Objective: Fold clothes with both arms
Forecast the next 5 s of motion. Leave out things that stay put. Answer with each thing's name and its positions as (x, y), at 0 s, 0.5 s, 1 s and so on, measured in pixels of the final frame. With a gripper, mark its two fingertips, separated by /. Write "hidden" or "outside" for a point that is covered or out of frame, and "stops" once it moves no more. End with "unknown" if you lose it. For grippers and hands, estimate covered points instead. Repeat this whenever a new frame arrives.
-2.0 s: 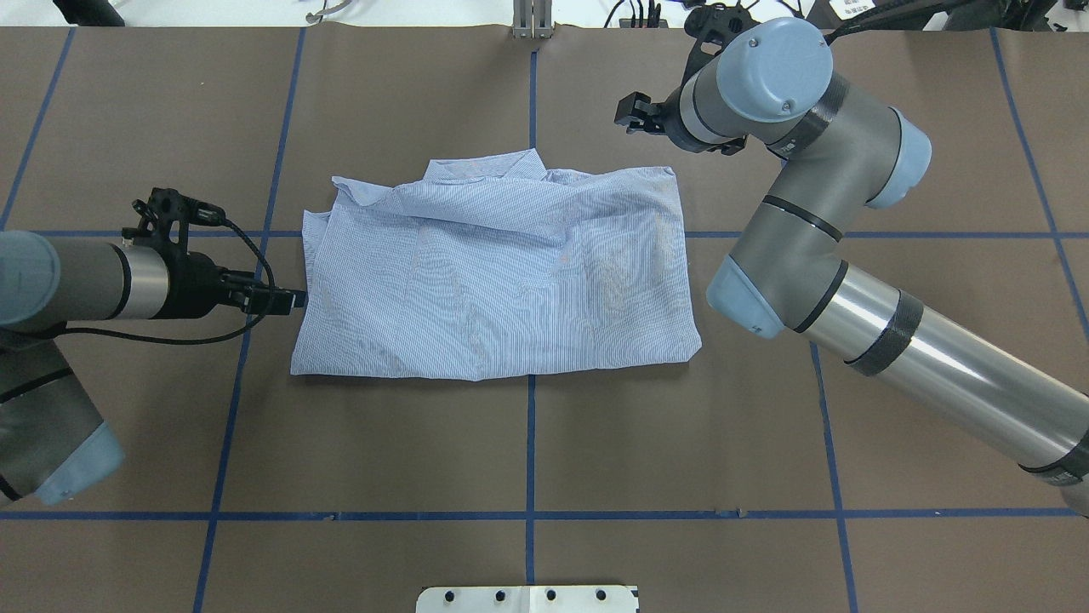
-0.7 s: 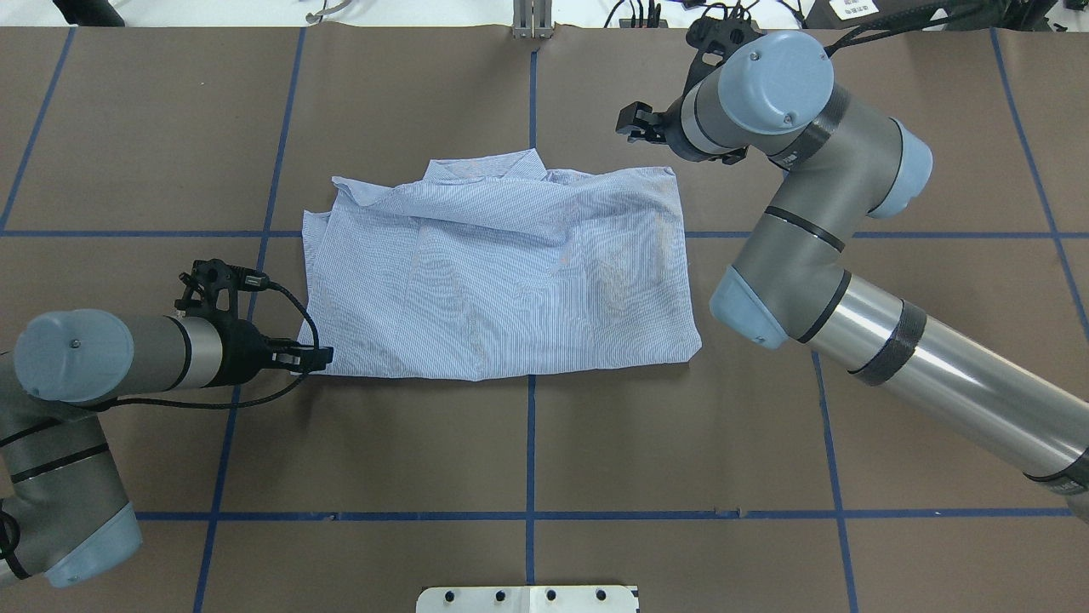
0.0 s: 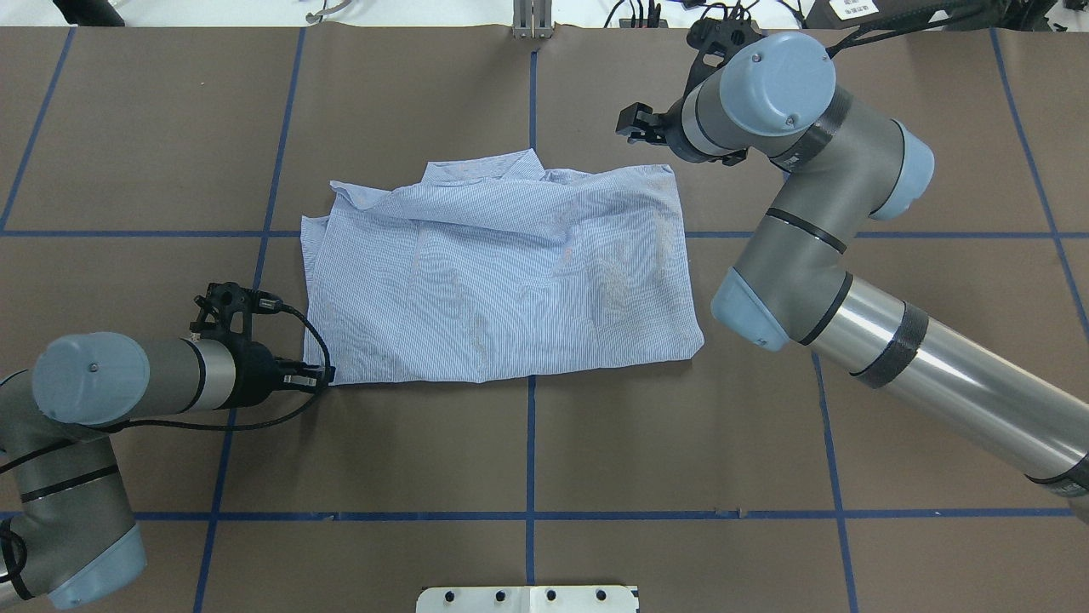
light blue striped shirt: (502, 274) (496, 271) (483, 264) (470, 238) (461, 218) stops
robot's left gripper: (312, 369)/(336, 374) (316, 362)/(317, 362) (276, 274)/(277, 274) (294, 145)/(295, 145) (339, 73)/(339, 73) (325, 43)/(354, 54) (290, 53)/(346, 74) (286, 62)/(341, 82) (292, 71)/(347, 90) stops
robot's right gripper: (632, 137)/(693, 154) (631, 138)/(692, 156) (629, 141)/(690, 158) (628, 142)/(689, 159) (626, 144)/(687, 161) (612, 147)/(673, 168) (570, 188)/(622, 224) (546, 258)/(591, 299) (546, 289)/(591, 329) (547, 282)/(592, 321) (548, 282)/(591, 319)

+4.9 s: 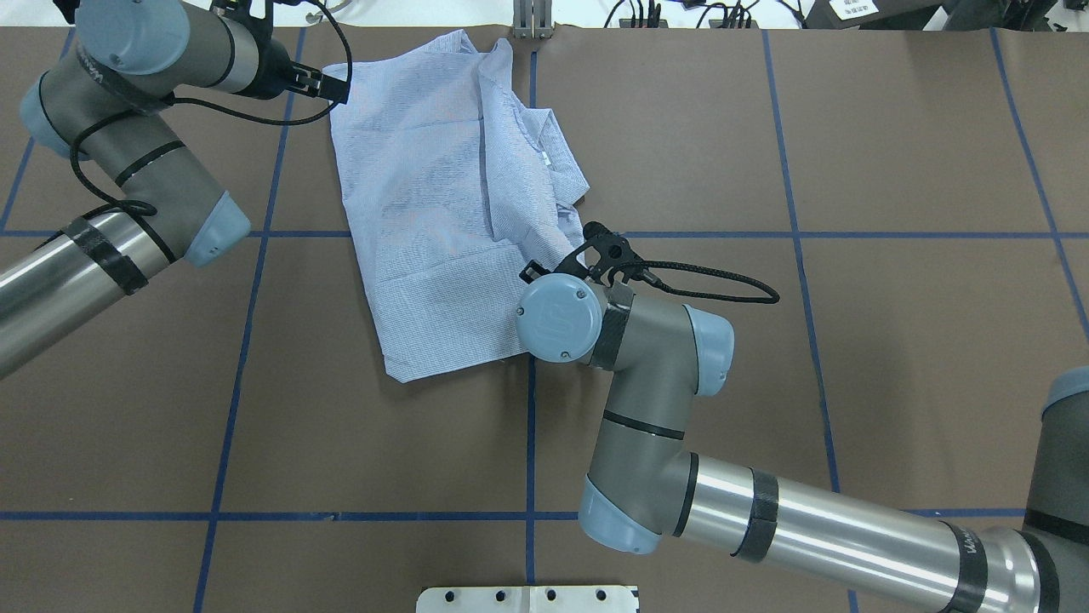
robot's left gripper: (291, 75)/(346, 94) (289, 78)/(344, 97) (289, 79)/(344, 98) (289, 84)/(344, 102) (313, 170)/(368, 177) (342, 346)/(395, 332) (387, 405)/(434, 379) (399, 400)/(443, 375) (400, 390)/(439, 368) (404, 389)/(443, 368) (427, 382)/(454, 367)
robot's right gripper: (549, 282)/(593, 320) (545, 286)/(584, 318) (549, 295)/(566, 310) (551, 298)/(553, 300) (569, 300)/(570, 301) stops

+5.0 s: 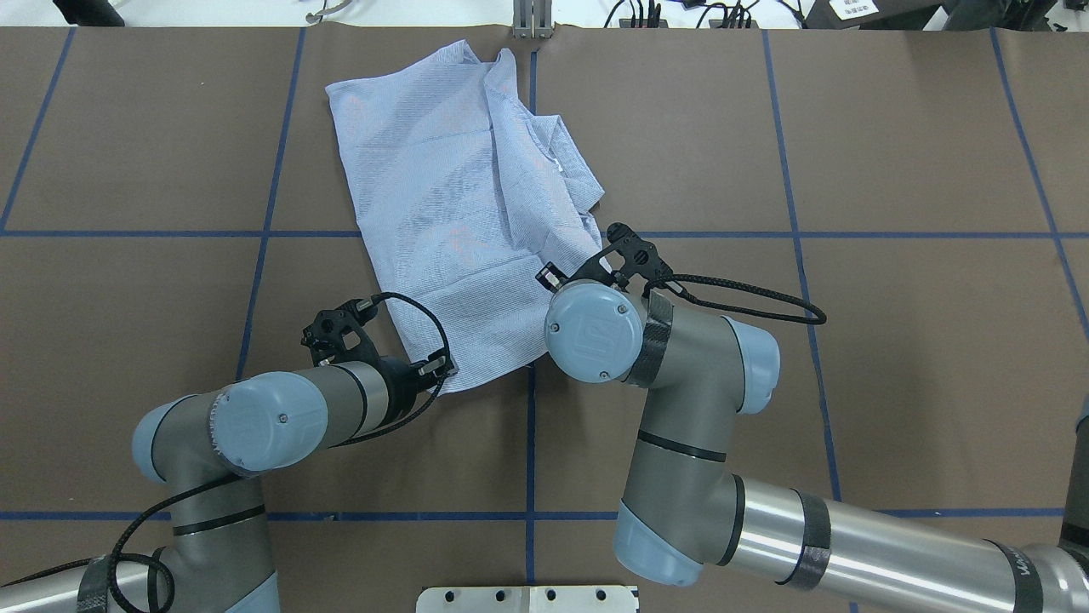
light blue striped shirt: (468, 220) (476, 226) (500, 289) (520, 339) (514, 315) (505, 293) (499, 277) (501, 269) stops
robot's left gripper: (428, 381)/(454, 367) (444, 371)/(445, 371) (468, 384)/(469, 383) (455, 425)/(456, 424) (431, 348)/(432, 347) (424, 242)/(426, 241) (424, 194)/(425, 194) (411, 180)/(416, 180) (330, 145)/(380, 152) (170, 110)/(227, 137) outside/(16, 133)
robot's right gripper: (576, 299)/(578, 300) (583, 309)/(584, 310) (592, 397)/(594, 399) (618, 431)/(620, 432) (620, 347)/(622, 348) (603, 249)/(605, 250) (566, 197)/(568, 198) (560, 190)/(572, 196) (569, 144)/(626, 161) (747, 138)/(819, 142) (994, 193)/(1068, 179)

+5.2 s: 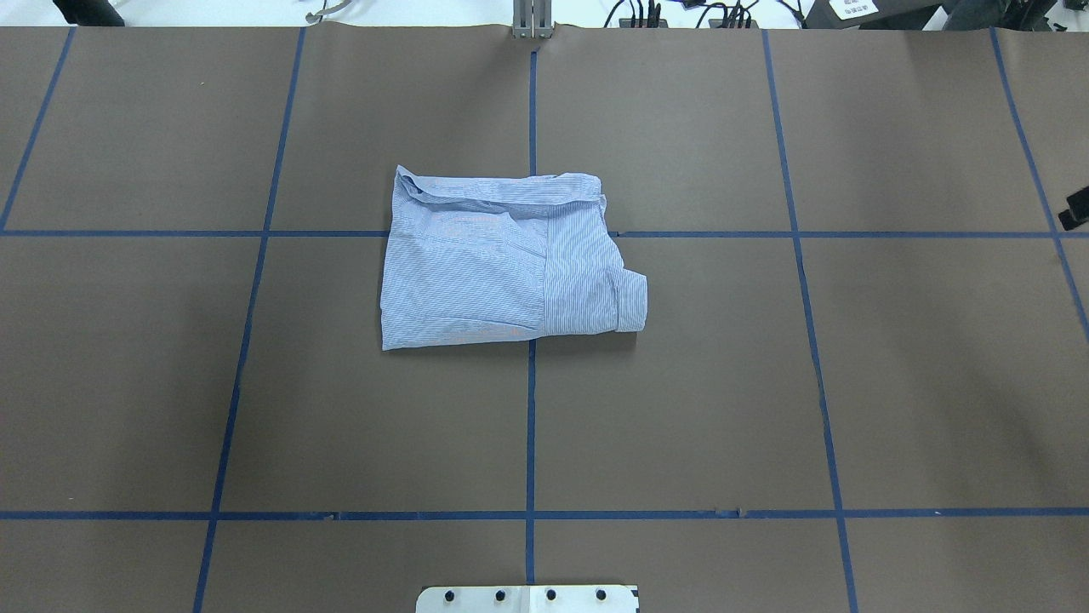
robot's right gripper: (1067, 225)/outside outside outside outside stops

